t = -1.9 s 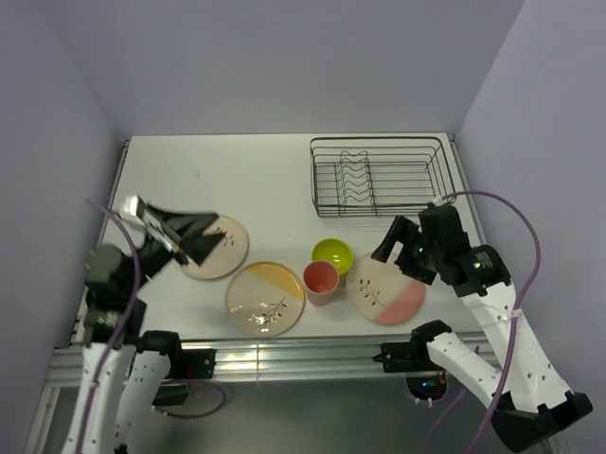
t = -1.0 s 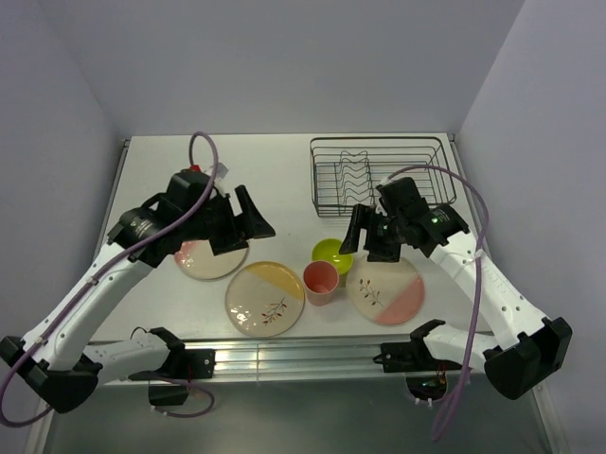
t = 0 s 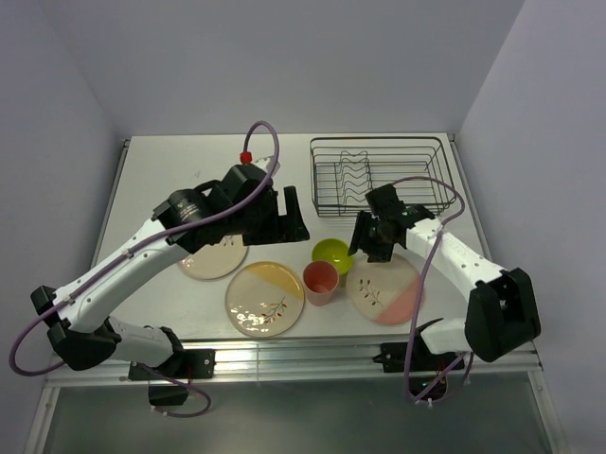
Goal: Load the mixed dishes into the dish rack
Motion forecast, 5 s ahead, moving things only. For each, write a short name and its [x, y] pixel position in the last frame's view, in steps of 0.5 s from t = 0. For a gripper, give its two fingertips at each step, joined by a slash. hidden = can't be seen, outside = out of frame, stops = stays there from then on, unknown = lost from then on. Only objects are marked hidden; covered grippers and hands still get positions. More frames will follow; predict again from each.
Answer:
green bowl: [332, 257] [331, 257] [334, 246] [350, 220] [344, 228] [333, 230] [320, 216] [315, 197] [322, 190] stops
robot's left gripper: [276, 238]/[308, 236] [263, 240]/[294, 237] [262, 244]/[293, 240] [281, 230]/[313, 229] [290, 227]/[321, 225] [310, 228]/[319, 227] [320, 227]/[321, 227] [318, 211]/[318, 210] [323, 207]/[323, 206] stops
robot's right gripper: [350, 253]/[368, 260] [342, 258]/[350, 260] [354, 252]/[354, 252] [371, 225]/[371, 225] [365, 233]/[365, 233] [352, 231]/[352, 231] [336, 215]/[367, 214] [328, 217]/[352, 217] [322, 206]/[343, 209] [325, 199]/[344, 203] [327, 197]/[346, 202]

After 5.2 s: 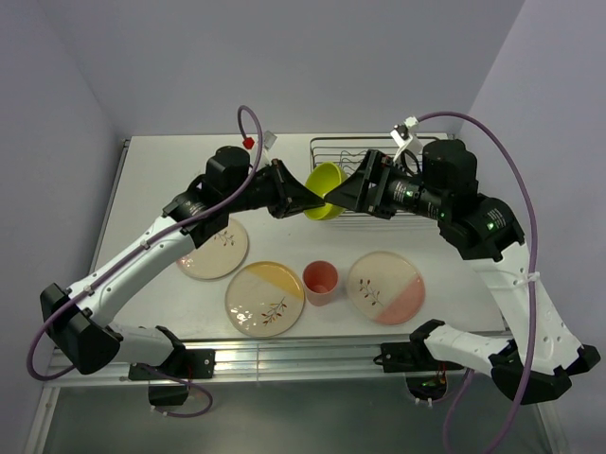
green bowl: [325, 191] [325, 189] [327, 185] [361, 163] [403, 155] [421, 161] [419, 168] [417, 170] [412, 174] stops
robot's left gripper: [322, 203]/[323, 203] [321, 201]/[322, 201] [312, 209]/[333, 194] [263, 195]/[288, 179] [246, 201]/[280, 194] [244, 207]/[280, 209] [236, 209]/[273, 212] [220, 214]/[258, 213] [224, 245]/[259, 235] [270, 270]/[304, 267] [292, 282]/[306, 283]
robot's right gripper: [325, 196]/[346, 202] [327, 195]/[345, 200] [328, 191]/[348, 196] [353, 157]/[381, 164] [393, 159]/[417, 158] [410, 169]/[430, 165] [406, 176]/[424, 171] [397, 174]/[421, 169] [374, 166]/[403, 166] [386, 169]/[423, 181] [388, 201]/[424, 213]

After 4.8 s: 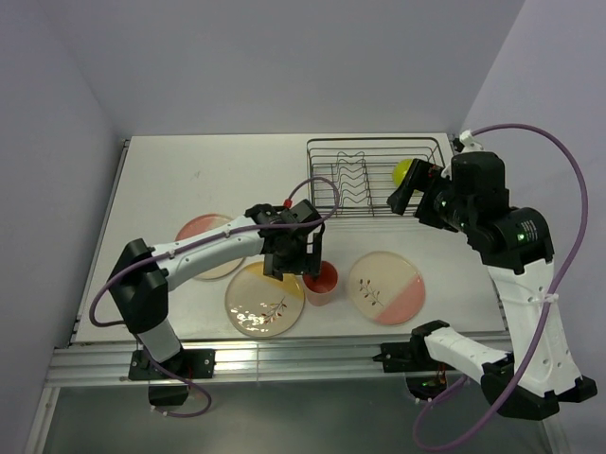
pink cup: [321, 283] [326, 259] [317, 194] [320, 194] [319, 194] [332, 190] [395, 171] [425, 176] [426, 187] stops
robot's left gripper: [283, 279]/[314, 279] [310, 258]/[311, 258] [298, 202]/[299, 202] [304, 204]/[304, 204] [307, 207]/[307, 207] [303, 215]/[299, 192] [217, 208]/[245, 190] [209, 232]/[241, 224] [212, 233]/[246, 229] [213, 237]/[247, 234] [215, 242]/[249, 236]
robot's right gripper: [390, 199]/[426, 210] [371, 198]/[403, 210] [345, 200]/[363, 215] [338, 190]/[348, 205] [339, 191]/[341, 203] [336, 181]/[338, 195] [394, 150]/[415, 165] [425, 164]/[448, 175] [419, 180]/[441, 189] [416, 181]/[436, 191] [421, 177]/[441, 187]

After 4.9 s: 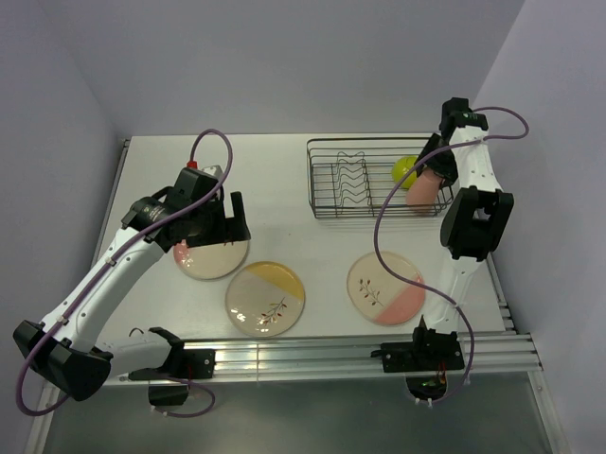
robot's left gripper: [214, 241]/[248, 236] [215, 249]/[249, 241] [213, 271]/[246, 261] [213, 273]/[246, 262] [203, 266]/[236, 253] [214, 264]/[246, 257] [234, 289]/[263, 285] [278, 295]/[305, 303] [288, 301]/[300, 306] [296, 304]/[296, 304] [293, 293]/[293, 293]
robot's right gripper: [420, 177]/[440, 188] [418, 177]/[439, 186] [399, 203]/[427, 214] [402, 199]/[431, 211] [374, 196]/[404, 206] [367, 230]/[396, 239] [363, 264]/[390, 271] [364, 258]/[390, 266] [372, 263]/[399, 272] [380, 257]/[408, 269] [374, 249]/[396, 270]

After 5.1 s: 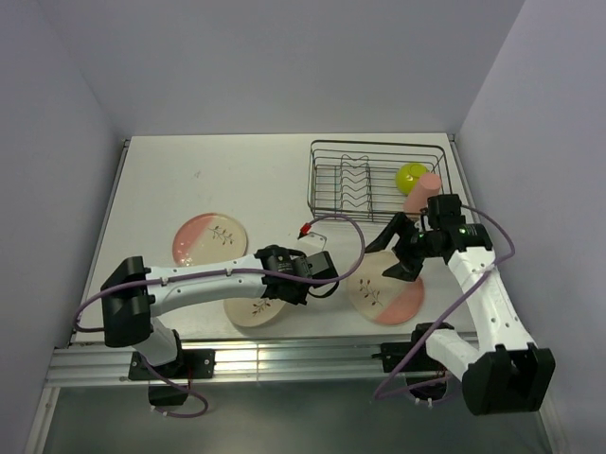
cream and yellow plate: [257, 290] [256, 290] [256, 291] [255, 292] [256, 291] [267, 278] [283, 242] [293, 189] [331, 144] [350, 138] [359, 143]
robot's left gripper: [292, 292]/[292, 292] [289, 292]/[289, 292] [287, 291]/[287, 291] [286, 290]/[286, 290] [281, 291]/[281, 291] [260, 254]/[287, 257] [248, 245]/[274, 245] [226, 256]/[248, 257] [232, 258]/[255, 265] [235, 241]/[264, 254] [231, 234]/[262, 247]
robot's right gripper: [364, 251]/[383, 272] [327, 247]/[345, 266] [298, 261]/[319, 276] [274, 276]/[294, 286] [271, 283]/[274, 284] [276, 268]/[279, 268] [290, 241]/[293, 239] [307, 184]/[309, 180] [349, 138]/[351, 133] [363, 133]/[364, 129] [371, 139]/[372, 136]

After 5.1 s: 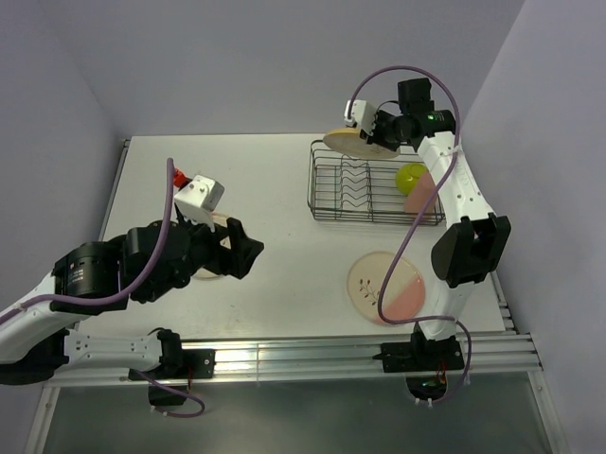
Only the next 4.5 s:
robot's left gripper: [230, 230]/[262, 243] [227, 226]/[259, 237] [223, 222]/[255, 232] [222, 216]/[254, 226] [221, 216]/[252, 225] [219, 214]/[251, 223] [219, 212]/[250, 221] [217, 210]/[248, 217] [227, 208]/[258, 216] [228, 235]/[258, 235]
robot's right gripper: [373, 140]/[374, 136] [371, 143]/[371, 139] [364, 145]/[365, 142] [367, 139]/[368, 135] [368, 140]/[368, 137] [367, 147]/[367, 144] [365, 150]/[366, 146] [362, 153]/[367, 136] [353, 151]/[363, 126] [307, 149]/[335, 127]

